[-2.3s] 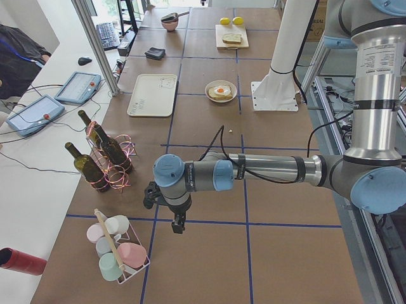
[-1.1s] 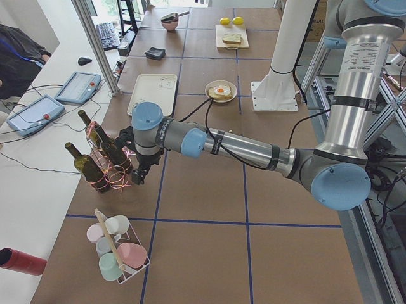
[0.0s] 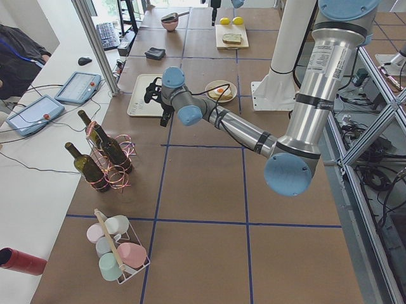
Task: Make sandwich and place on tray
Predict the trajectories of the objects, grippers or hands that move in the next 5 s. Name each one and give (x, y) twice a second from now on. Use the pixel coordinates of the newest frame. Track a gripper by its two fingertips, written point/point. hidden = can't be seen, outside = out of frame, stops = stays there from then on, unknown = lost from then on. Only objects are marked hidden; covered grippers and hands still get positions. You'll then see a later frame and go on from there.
bread slice: (232, 39) (232, 39) (232, 39) (232, 39) (232, 39) (232, 39) (232, 39) (230, 39) (217, 42) (211, 51) (215, 65)
robot's left gripper: (167, 123)/(173, 108) (179, 111)/(183, 95) stops
robot's right gripper: (214, 28)/(214, 24) (223, 31)/(224, 27) (230, 32)/(230, 29) (233, 37)/(232, 32) (234, 38)/(234, 35) (234, 38)/(234, 37) (234, 37)/(233, 37) (230, 37)/(230, 36) (219, 38)/(219, 38) (210, 55)/(210, 54) (217, 75)/(217, 75)

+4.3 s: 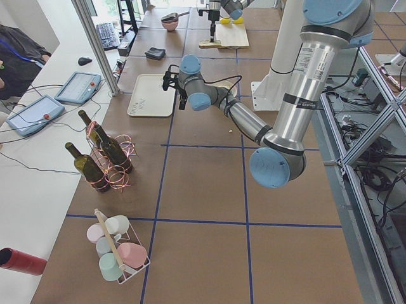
bread slice: (210, 44) (213, 59) (217, 74) (220, 86) (220, 88) (220, 88) (220, 88) (220, 88) (220, 88) (220, 87) (221, 83)
robot's left gripper: (182, 108)/(185, 93) (181, 108)/(185, 93) (181, 108)/(185, 93) (182, 108)/(185, 93) (188, 107)/(190, 91) (209, 107)/(209, 94) (222, 105)/(221, 97) (224, 105)/(223, 100) (224, 105)/(223, 102) (224, 104)/(224, 102) (224, 97)/(224, 97)
robot's right gripper: (211, 46)/(211, 46) (214, 67)/(214, 67) (219, 82)/(219, 82) (219, 84)/(219, 83) (213, 75)/(214, 71) (203, 62)/(205, 56) (195, 50)/(195, 43) (194, 46)/(194, 39) (195, 44)/(194, 37) (194, 43)/(194, 36) (194, 40)/(194, 33)

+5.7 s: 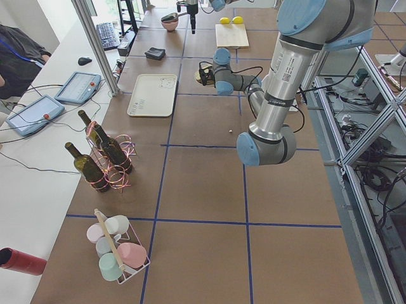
bread slice: (208, 75) (187, 78) (167, 82) (149, 85) (150, 89) stops
round cream plate: (210, 77) (189, 80) (169, 84) (151, 87) (152, 91) stops
bread slice with fried egg: (209, 77) (189, 81) (168, 85) (150, 88) (151, 91) stops
robot's left gripper: (212, 86)/(212, 85) (186, 87)/(185, 87) (169, 92)/(168, 91) (164, 96)/(163, 95) (165, 98)/(163, 96) (174, 104)/(167, 93) (180, 109)/(176, 95) (173, 121)/(175, 108) (156, 145)/(166, 133) (150, 171)/(160, 156) (153, 197)/(165, 182)
robot's right gripper: (194, 33)/(193, 27) (195, 24)/(193, 19) (195, 16)/(193, 10) (194, 16)/(192, 11) (194, 17)/(192, 11) (194, 17)/(192, 11) (194, 16)/(193, 11) (195, 14)/(194, 9) (197, 12)/(197, 7) stops

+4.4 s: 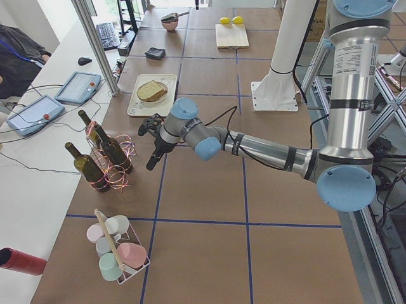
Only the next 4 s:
robot's left gripper: (150, 167)/(160, 153) (153, 193)/(164, 178) (172, 213)/(182, 193) (188, 221)/(195, 199) (188, 225)/(195, 203) stops
robot's right gripper: (198, 11)/(198, 5) (198, 10)/(198, 5) (202, 9)/(202, 4) (204, 7)/(204, 3) stops

